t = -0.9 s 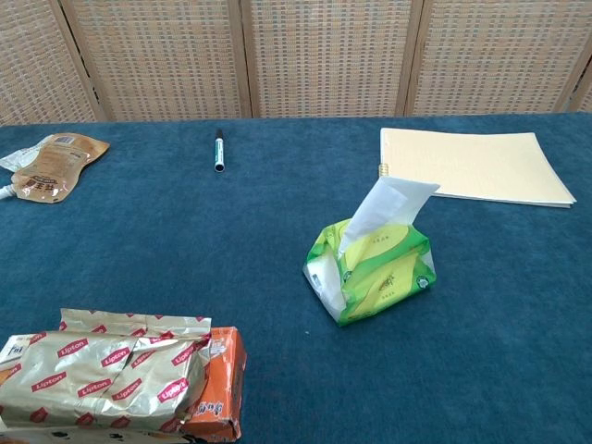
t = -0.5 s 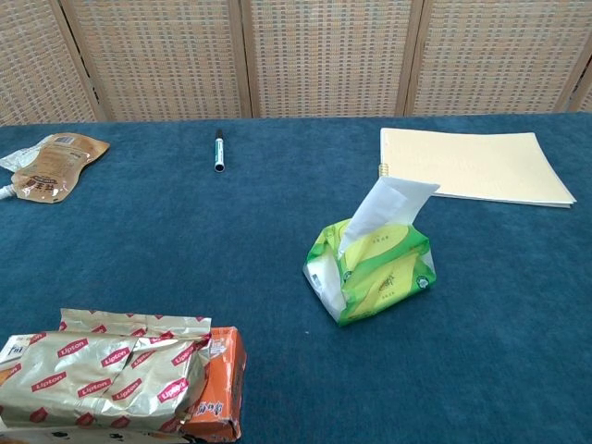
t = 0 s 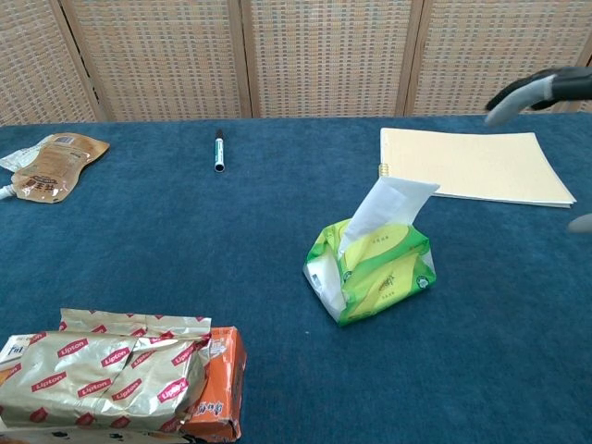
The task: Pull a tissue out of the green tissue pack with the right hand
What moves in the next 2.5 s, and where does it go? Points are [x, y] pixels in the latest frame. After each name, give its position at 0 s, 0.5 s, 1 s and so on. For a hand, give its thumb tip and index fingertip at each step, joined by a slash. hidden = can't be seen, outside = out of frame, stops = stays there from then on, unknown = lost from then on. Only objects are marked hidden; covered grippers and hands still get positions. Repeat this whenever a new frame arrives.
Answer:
white tissue: [385, 213] [385, 213] [382, 191] [380, 104] [399, 38] [381, 96]
right robot hand: [570, 227]/[487, 123] [418, 236]/[367, 174] [376, 183]/[353, 155] [353, 83]/[347, 69] outside [400, 47]/[399, 40]

